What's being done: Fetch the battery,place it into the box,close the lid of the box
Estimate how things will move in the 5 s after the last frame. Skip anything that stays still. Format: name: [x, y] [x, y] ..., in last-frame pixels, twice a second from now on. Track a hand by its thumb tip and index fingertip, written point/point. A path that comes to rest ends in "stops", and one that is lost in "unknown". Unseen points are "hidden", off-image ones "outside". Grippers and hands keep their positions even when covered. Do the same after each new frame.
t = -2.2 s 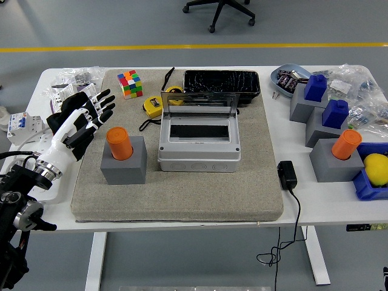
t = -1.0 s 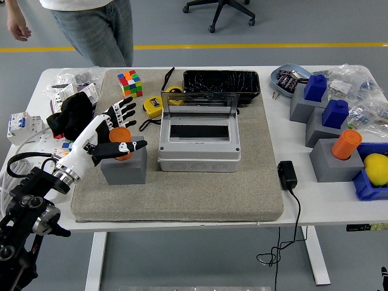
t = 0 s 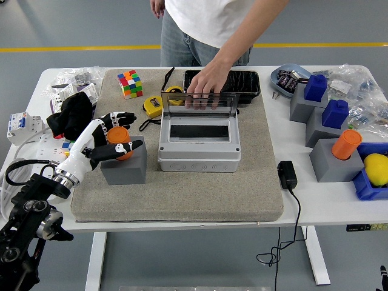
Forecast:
orange cylindrical battery: [119, 144] [119, 144] [119, 144] [119, 144] [120, 145] [117, 145] [113, 144] [110, 142] [107, 139] [109, 128] [116, 120]
left robot hand: [142, 142]/[133, 115] [145, 145]/[136, 119] [145, 145]/[136, 121] [146, 145]/[136, 128] [149, 145]/[134, 135] [145, 143]/[129, 135] [141, 141]/[124, 135] [138, 135]/[120, 131] [136, 129]/[116, 126] [141, 119]/[120, 113] [155, 114]/[133, 105]
human hand on the left: [159, 12]/[159, 18] [162, 23]/[160, 28] [156, 26]/[154, 32] [154, 27]/[152, 34] [153, 27]/[152, 34] [146, 35]/[146, 41] stops

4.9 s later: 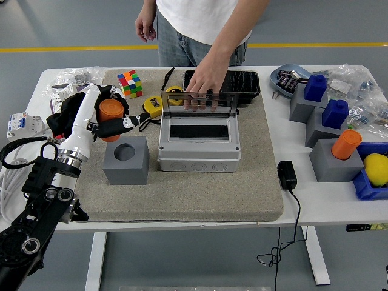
orange cylindrical battery: [111, 121] [137, 115] [164, 123] [181, 131] [191, 133] [194, 128] [190, 124] [189, 122] [192, 126] stops
left robot hand: [149, 115]/[127, 105] [179, 113]/[158, 101] [201, 131]/[184, 113] [222, 140]/[205, 120] [231, 142]/[214, 123] [234, 136]/[216, 119] [228, 132]/[213, 115] [221, 133]/[210, 113] [232, 135]/[216, 117] [228, 133]/[213, 115] [223, 137]/[213, 117]
right robot hand: [387, 266]/[386, 289] [387, 276]/[384, 287] [386, 281]/[382, 288] [386, 281]/[382, 288] [386, 281]/[382, 287] [386, 280]/[382, 287] stops

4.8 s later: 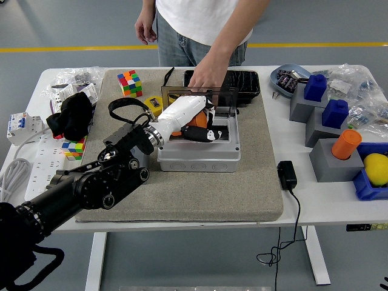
orange cylindrical battery: [189, 123] [190, 129] [198, 131] [202, 133] [207, 135] stops
left robot hand: [221, 133]/[212, 115] [227, 141]/[214, 120] [241, 152]/[235, 130] [257, 125]/[260, 112] [231, 61]/[244, 58] [158, 11]/[179, 5] [132, 4]/[155, 3] [134, 6]/[153, 4] [139, 7]/[151, 0] [146, 12]/[152, 1] [152, 18]/[153, 5]
right robot hand: [384, 278]/[380, 285] [384, 279]/[380, 286] [385, 279]/[380, 286] [385, 281]/[383, 287] [386, 283]/[386, 290] [387, 283]/[386, 290] [387, 283]/[386, 290] [386, 279]/[385, 289] [387, 262]/[384, 284] stops

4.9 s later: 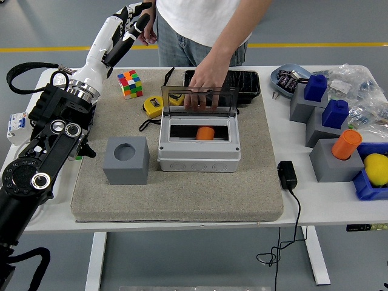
transparent box lid: [199, 101] [199, 101] [199, 101] [199, 101] [199, 101] [199, 103] [199, 108] [199, 116] [198, 124] [198, 129] [198, 129]
left robot hand: [148, 15]/[151, 4] [167, 29]/[160, 8] [183, 66]/[173, 39] [198, 98]/[186, 68] [203, 112]/[194, 82] [207, 118]/[199, 89] [210, 127]/[203, 97] [215, 141]/[211, 112] [217, 149]/[213, 125] [206, 113]/[210, 97] [102, 28]/[121, 23]
human hand on the left: [148, 38]/[147, 45] [135, 21]/[133, 28] [100, 14]/[99, 21] [71, 7]/[72, 14] [69, 6]/[71, 12] [62, 9]/[62, 15] [59, 10]/[59, 16] [57, 9]/[58, 15] [53, 7]/[54, 13] [50, 5]/[51, 11] outside
human hand on the right: [189, 95]/[186, 109] [189, 95]/[187, 109] [182, 90]/[186, 109] [176, 87]/[185, 109] [173, 87]/[184, 109] [172, 86]/[184, 109] [170, 85]/[184, 109] [171, 84]/[184, 109] [170, 84]/[185, 109] [144, 69]/[157, 83] [106, 48]/[115, 44]

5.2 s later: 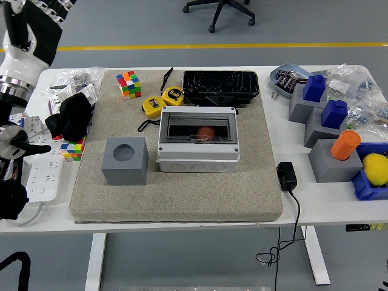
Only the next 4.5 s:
left robot hand: [16, 3]/[39, 0] outside [21, 55]/[23, 55] [12, 57]/[26, 60] [16, 58]/[30, 61] [15, 58]/[29, 62] stops

